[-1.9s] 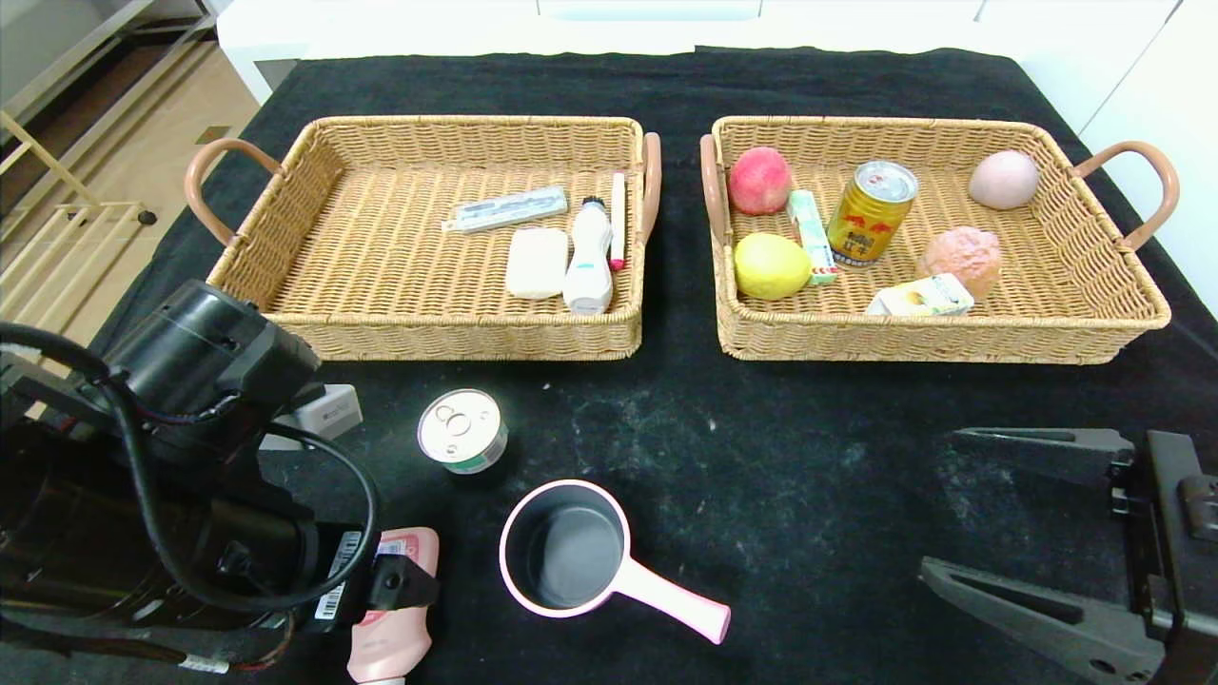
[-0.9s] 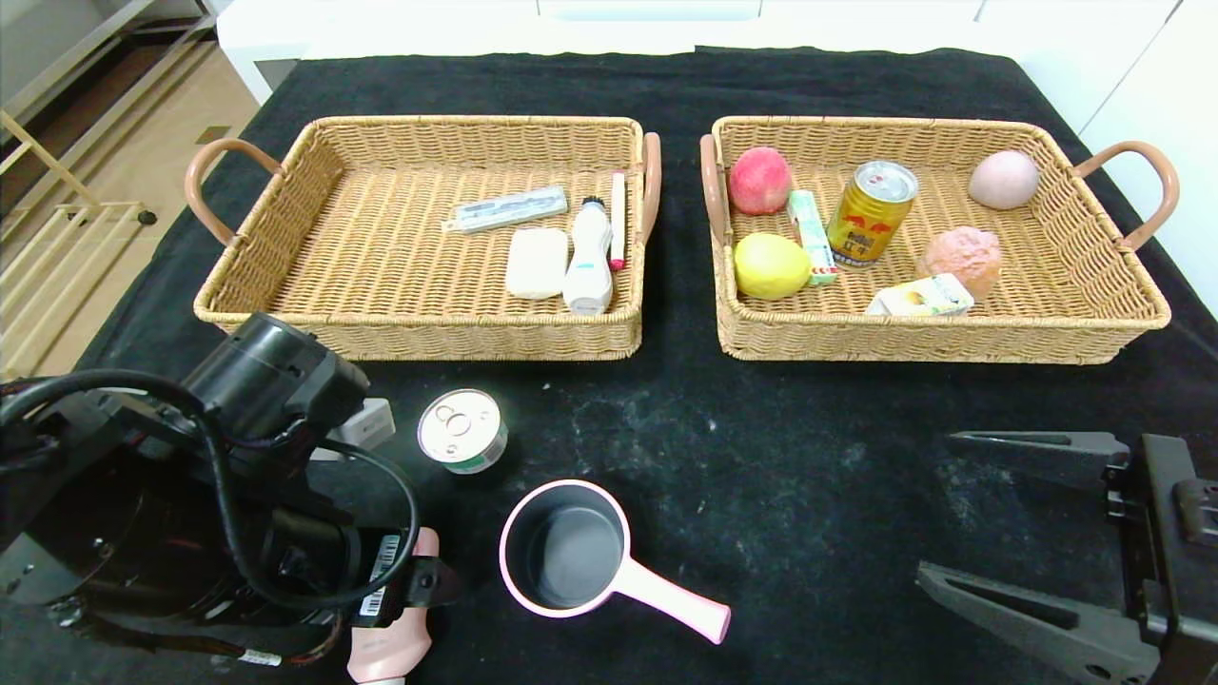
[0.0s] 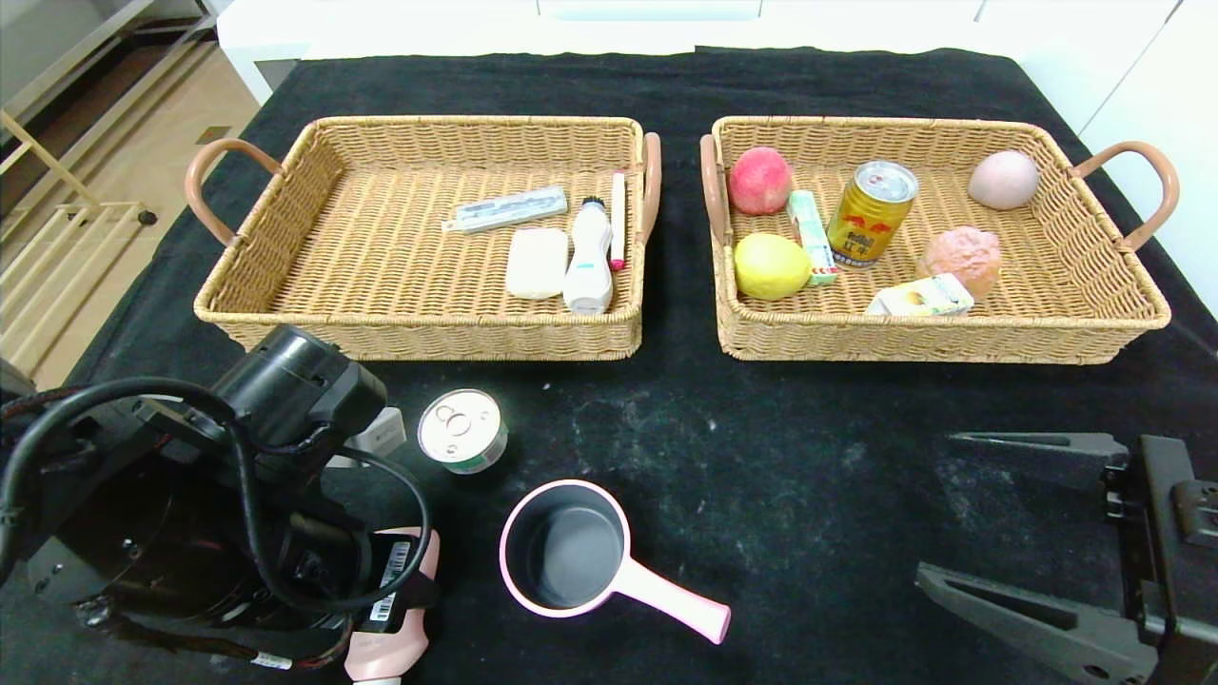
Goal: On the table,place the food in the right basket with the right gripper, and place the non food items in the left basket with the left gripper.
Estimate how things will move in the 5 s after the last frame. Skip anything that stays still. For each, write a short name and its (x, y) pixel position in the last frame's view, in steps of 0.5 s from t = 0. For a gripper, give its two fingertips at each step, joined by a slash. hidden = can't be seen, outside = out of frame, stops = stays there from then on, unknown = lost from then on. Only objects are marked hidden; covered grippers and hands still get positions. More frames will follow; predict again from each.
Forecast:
pink bottle with white cap: (394, 609) (394, 609) (386, 604) (377, 600) (352, 527) (366, 422) (385, 310) (409, 222) (438, 198) (453, 219) (485, 249)
robot's left gripper: (365, 595)/(423, 597) (369, 595)/(425, 597) (374, 597)/(430, 601) (355, 585)/(413, 587) (324, 507)/(382, 502) (333, 401)/(389, 399) (354, 294)/(407, 288) (377, 215)/(428, 207) (406, 192)/(452, 184) (417, 206)/(464, 198) (406, 214)/(481, 201)

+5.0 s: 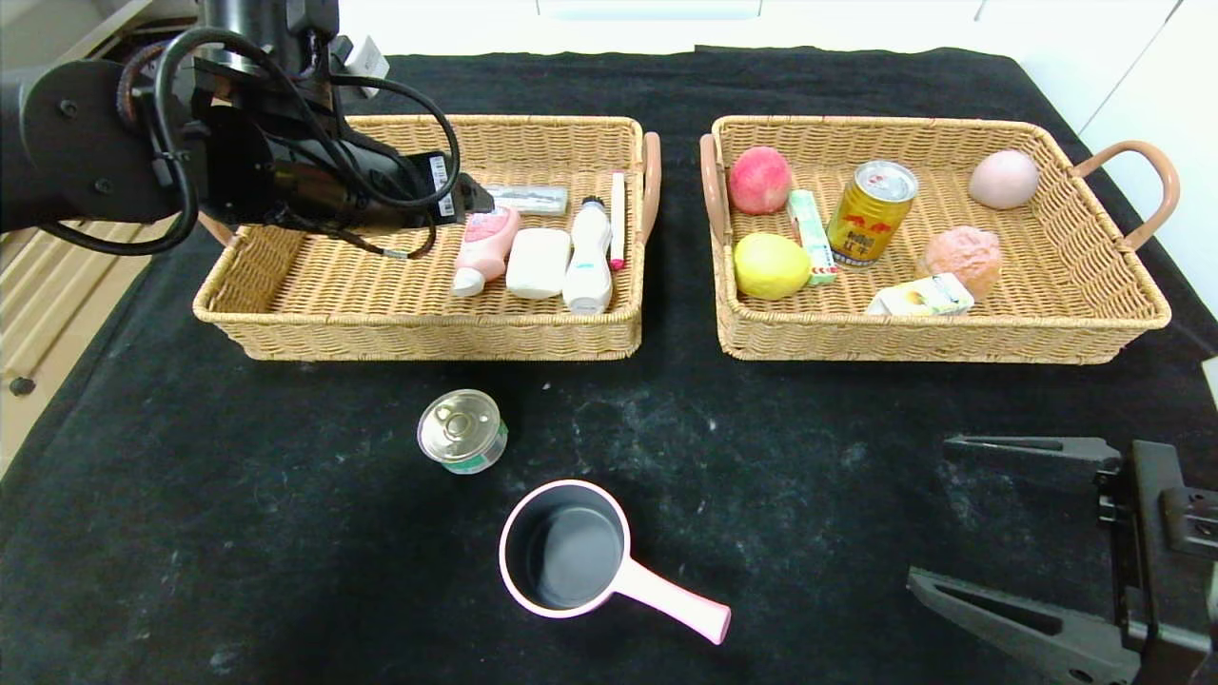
pink saucepan: (592, 559) (592, 559) (592, 559) (592, 559) (592, 559) (592, 559) (592, 559) (592, 559) (589, 585) (589, 596) (590, 597)
robot's left gripper: (406, 214)/(481, 201) (397, 240)/(487, 228) (385, 346)/(495, 349) (404, 433)/(519, 455) (441, 487)/(554, 525) (458, 509)/(569, 549) (472, 532)/(582, 575) (492, 541)/(573, 573) (528, 557)/(537, 561) stops

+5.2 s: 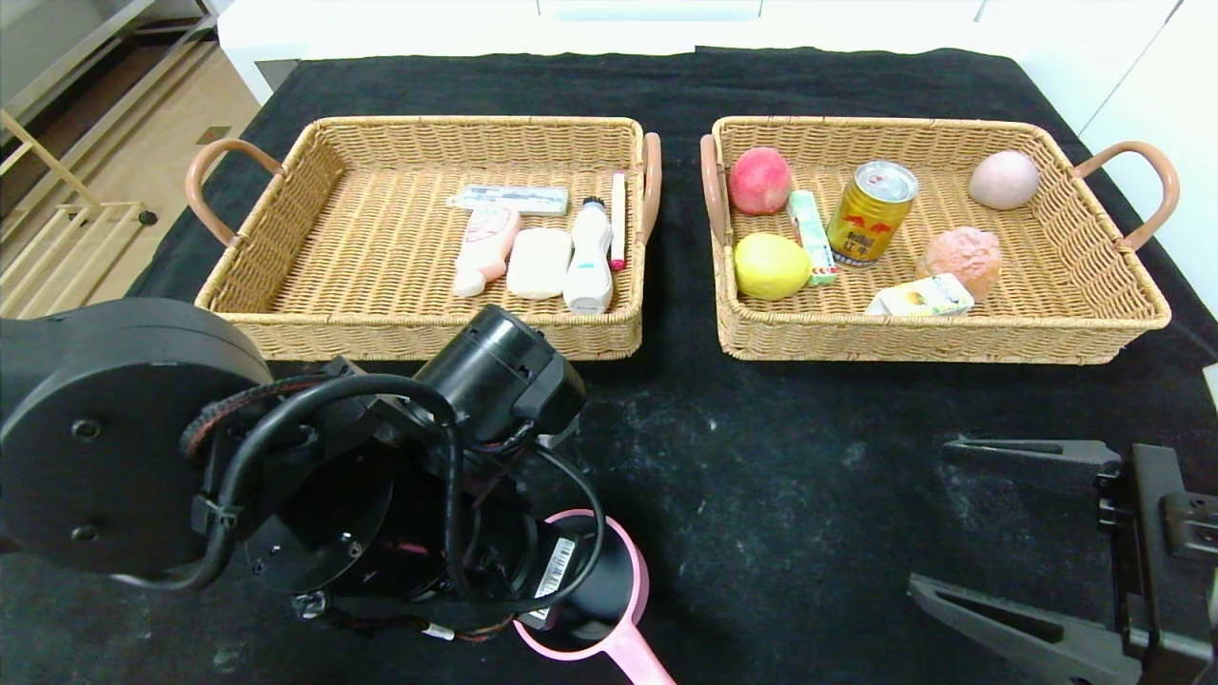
pink saucepan: (590, 597) (587, 567) (588, 516) (527, 376) (470, 267) (423, 211) (398, 193) (394, 207) (397, 230) stops
robot's left gripper: (531, 561)/(539, 565) (532, 552)/(541, 555) (518, 482)/(527, 484) (464, 368)/(472, 367) (404, 287)/(413, 284) (367, 239)/(375, 235) (343, 228)/(350, 224) (337, 223)/(344, 220) (317, 239)/(369, 213) (299, 258)/(379, 231) (295, 265)/(390, 251)

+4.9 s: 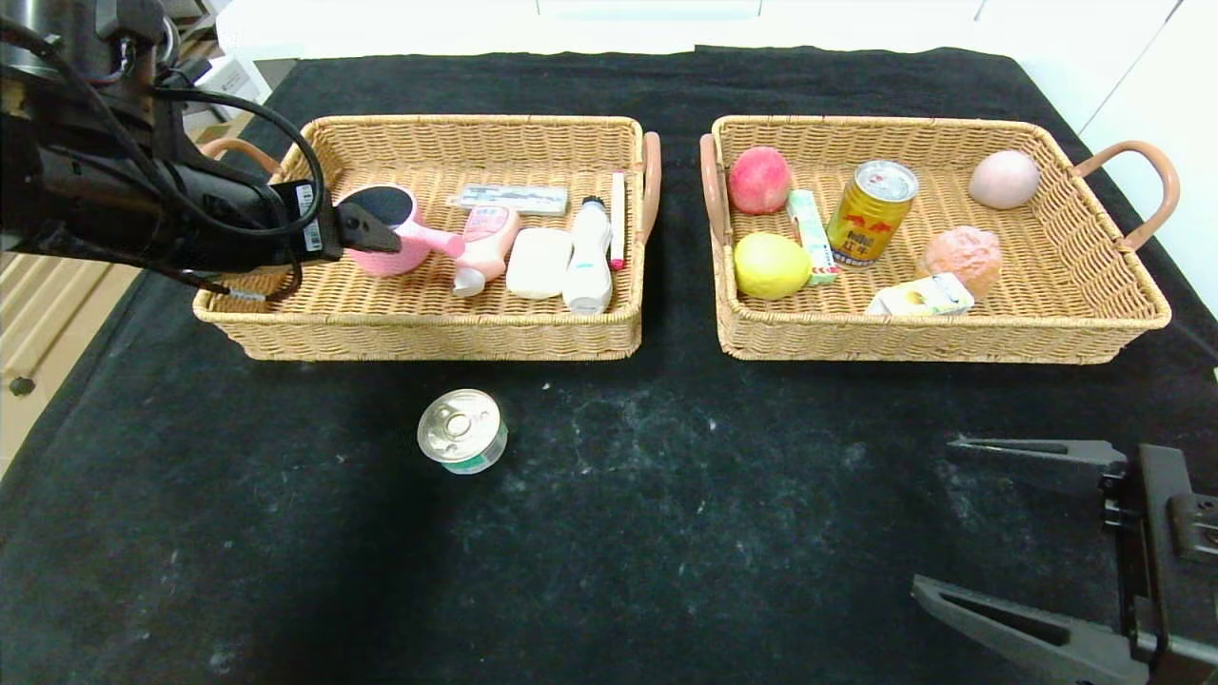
short pull-tab tin can: (462, 432) (462, 432) (462, 432) (462, 432) (462, 432) (462, 432) (462, 432) (462, 432) (462, 432) (498, 430) (547, 428)
robot's left gripper: (292, 261)/(386, 243) (332, 332)/(435, 336) (360, 398)/(468, 411) (389, 426)/(493, 444) (405, 429)/(506, 447) (411, 430)/(512, 447) (410, 433)/(510, 449) (427, 437)/(497, 449) (432, 440)/(496, 451) (432, 440)/(496, 451) (452, 432)/(519, 446)
robot's right gripper: (924, 581)/(957, 452) (924, 586)/(956, 454) (922, 592)/(955, 459) (920, 599)/(952, 463) (918, 599)/(952, 464) (918, 599)/(952, 463) (917, 601)/(951, 465) (917, 602)/(951, 465) (917, 605)/(951, 467) (922, 605)/(955, 466) (964, 574)/(996, 438)

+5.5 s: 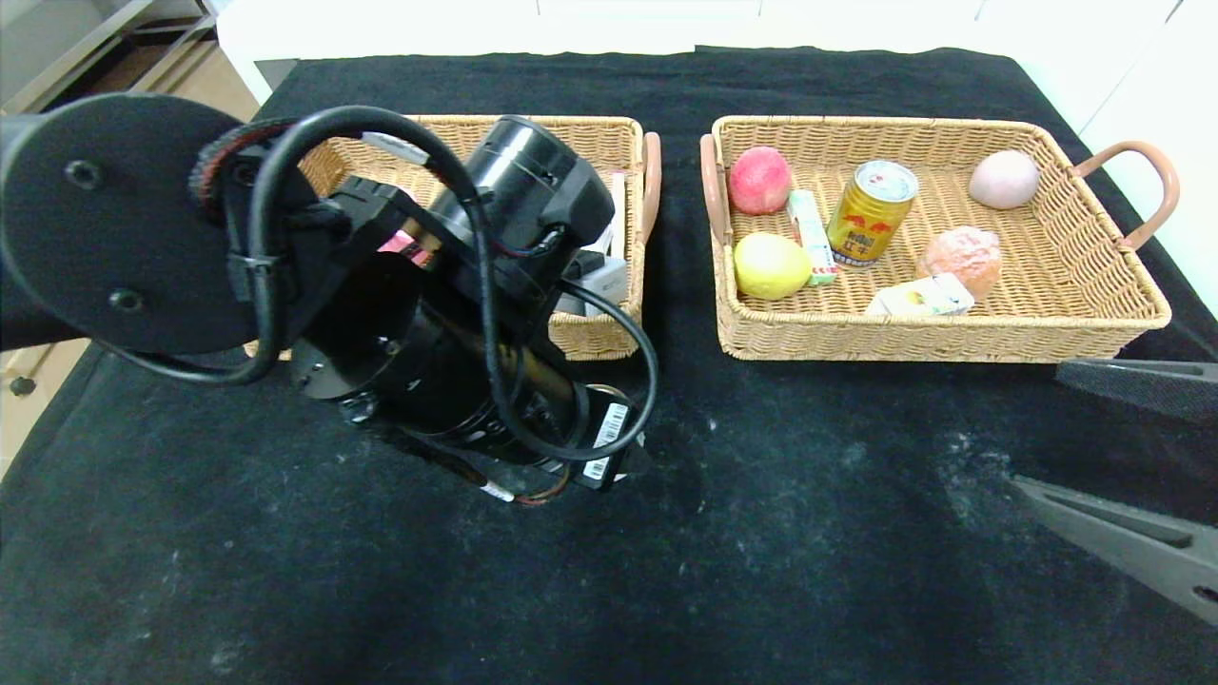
short pull-tab tin can: (599, 426) (675, 442) (724, 465) (735, 470) stops
robot's left gripper: (558, 439)/(628, 462) (669, 449)/(741, 475) (693, 459)/(762, 486) (686, 458)/(773, 494) (664, 434)/(769, 472) (618, 424)/(731, 461) (558, 416)/(641, 473) (477, 452)/(547, 535) (472, 459)/(542, 548) (470, 453)/(540, 540) (463, 439)/(535, 525)
robot's right gripper: (1021, 486)/(1066, 374) (1099, 468)/(1142, 348) (1137, 487)/(1172, 354) (1132, 497)/(1167, 362) (1120, 501)/(1155, 366) (1065, 505)/(1107, 383) (1023, 506)/(1069, 394) (987, 527)/(1031, 416) (967, 529)/(1014, 425) (915, 488)/(1001, 412) (778, 429)/(901, 406)

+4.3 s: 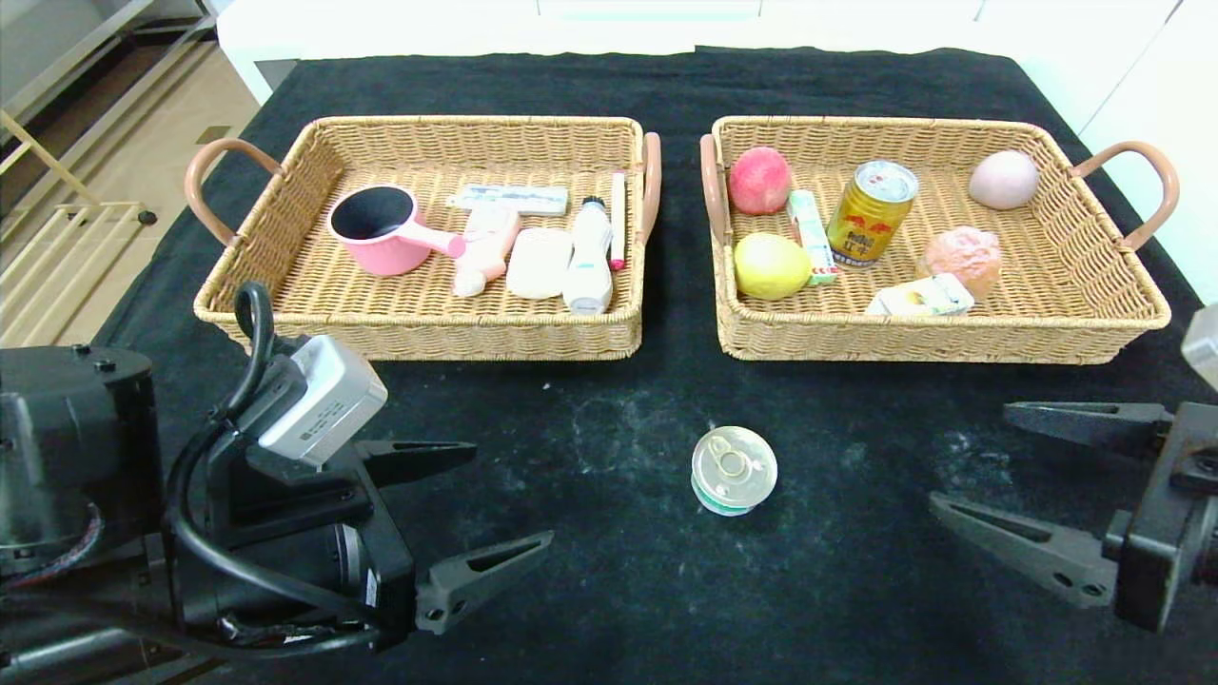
robot's left gripper: (471, 455)/(541, 542) (466, 441)/(537, 526) (452, 429)/(525, 513) (438, 416)/(512, 500) (428, 406)/(503, 492) (427, 405)/(502, 492) (429, 406)/(504, 494) (434, 410)/(509, 500) stops
robot's right gripper: (944, 502)/(1013, 415) (821, 434)/(936, 395) (722, 451)/(844, 435) (700, 461)/(817, 447) (682, 459)/(798, 446) (675, 469)/(788, 455) (674, 475)/(785, 460) (673, 479)/(783, 465) (692, 478)/(766, 468) stops

